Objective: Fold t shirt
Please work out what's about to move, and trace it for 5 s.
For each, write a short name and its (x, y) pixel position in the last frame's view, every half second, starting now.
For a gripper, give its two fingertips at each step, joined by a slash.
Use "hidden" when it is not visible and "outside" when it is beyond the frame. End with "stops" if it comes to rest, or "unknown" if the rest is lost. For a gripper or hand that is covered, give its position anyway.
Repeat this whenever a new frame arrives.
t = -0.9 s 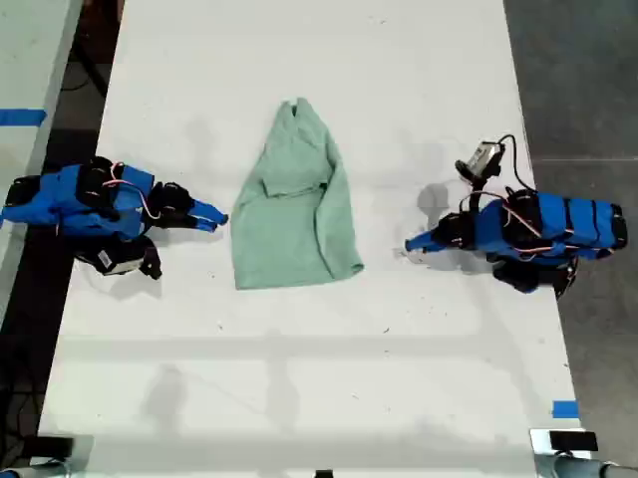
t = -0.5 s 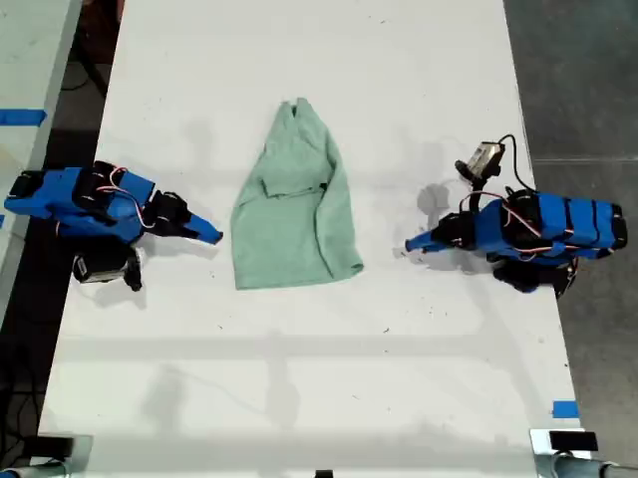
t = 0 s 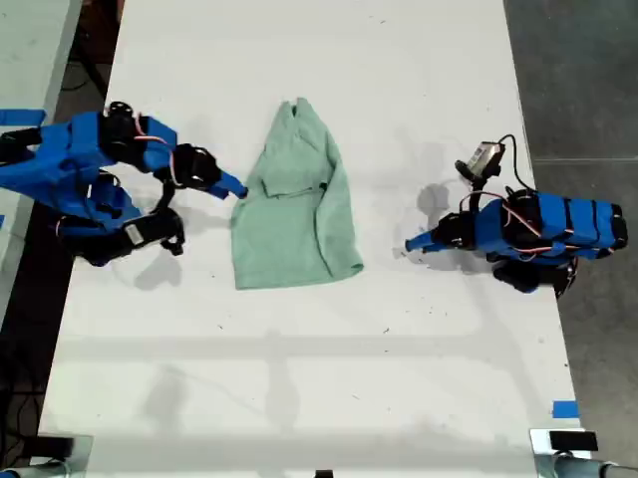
green t-shirt: (296, 207) (296, 207) (296, 207) (282, 209) (283, 208) (288, 205) stops
robot's left gripper: (234, 194)/(243, 194) (224, 226)/(235, 223) (230, 244)/(244, 242) (233, 245)/(234, 245) (243, 231)/(244, 231) (285, 240)/(286, 240) (293, 220)/(299, 220) (230, 213)/(230, 213) (212, 248)/(212, 247) (213, 247)/(218, 245) (213, 246)/(218, 244)

